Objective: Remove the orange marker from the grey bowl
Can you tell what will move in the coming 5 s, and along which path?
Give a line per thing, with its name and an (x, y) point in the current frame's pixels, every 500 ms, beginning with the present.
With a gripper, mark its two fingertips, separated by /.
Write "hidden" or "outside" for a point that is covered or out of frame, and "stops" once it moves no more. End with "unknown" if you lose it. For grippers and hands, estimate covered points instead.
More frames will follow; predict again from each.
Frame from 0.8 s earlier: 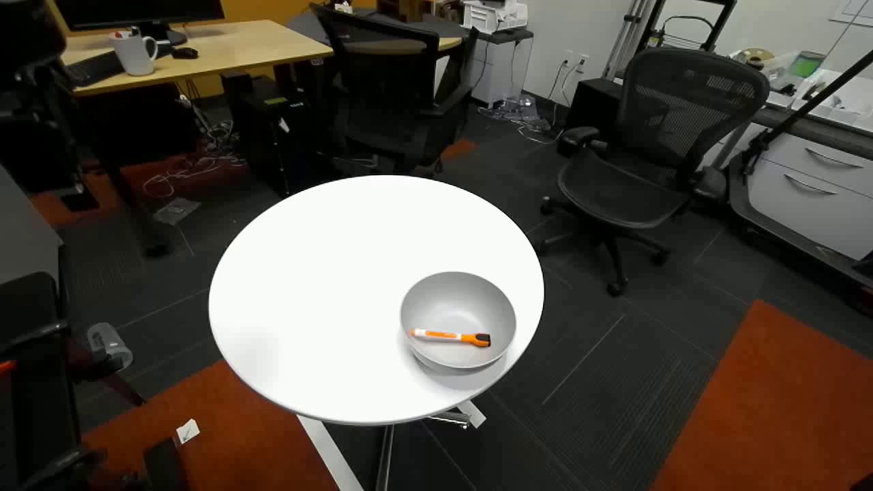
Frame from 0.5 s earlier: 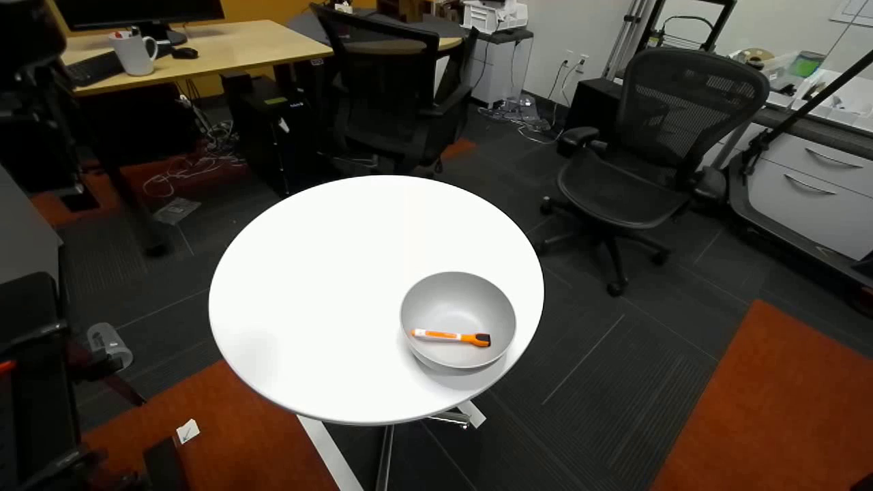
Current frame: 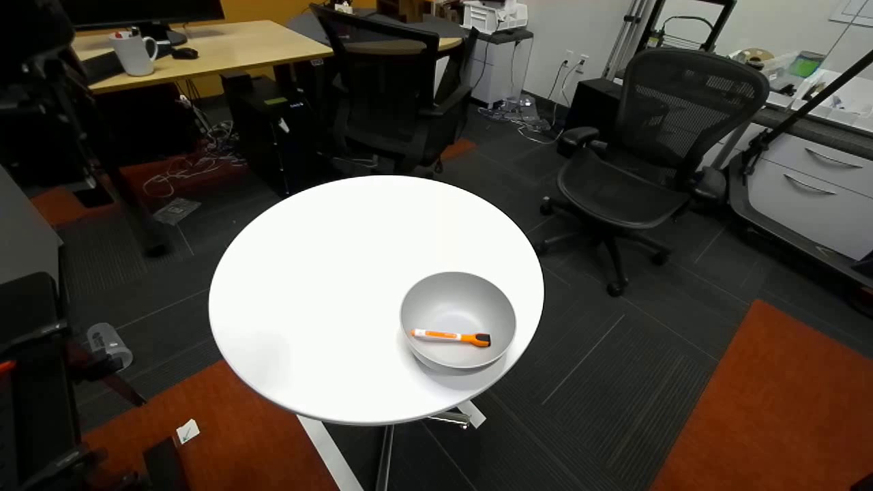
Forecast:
gripper: (108, 198)/(105, 140) (182, 196)/(185, 132) (318, 221)/(310, 164) (381, 265)/(378, 211) (396, 286)/(395, 233) (402, 291)/(400, 239) (430, 306)/(423, 257) (445, 321)/(438, 273) (457, 337)/(451, 289) (470, 347)/(464, 299) (470, 354)/(464, 307)

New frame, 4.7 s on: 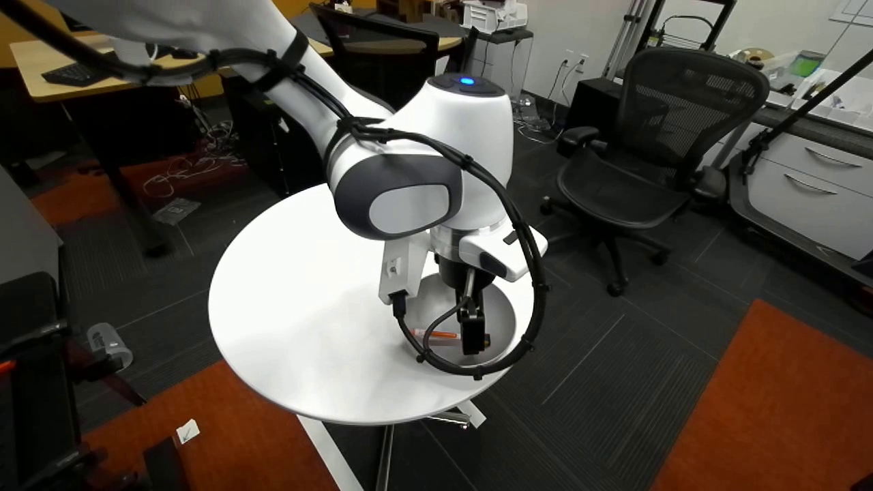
orange marker: (450, 337) (451, 336) (451, 336) (449, 327) (436, 287) (422, 247) (384, 213) (351, 203) (338, 214) (347, 229) (357, 243)
gripper: (472, 350)/(465, 303) (468, 358)/(462, 313) (468, 350)/(465, 331) (469, 340)/(468, 334) (461, 304)/(460, 298) (438, 249)/(437, 244) (401, 209)/(399, 205) (361, 202)/(359, 199) (350, 210)/(347, 208) (362, 214)/(347, 205) (365, 209)/(339, 194)

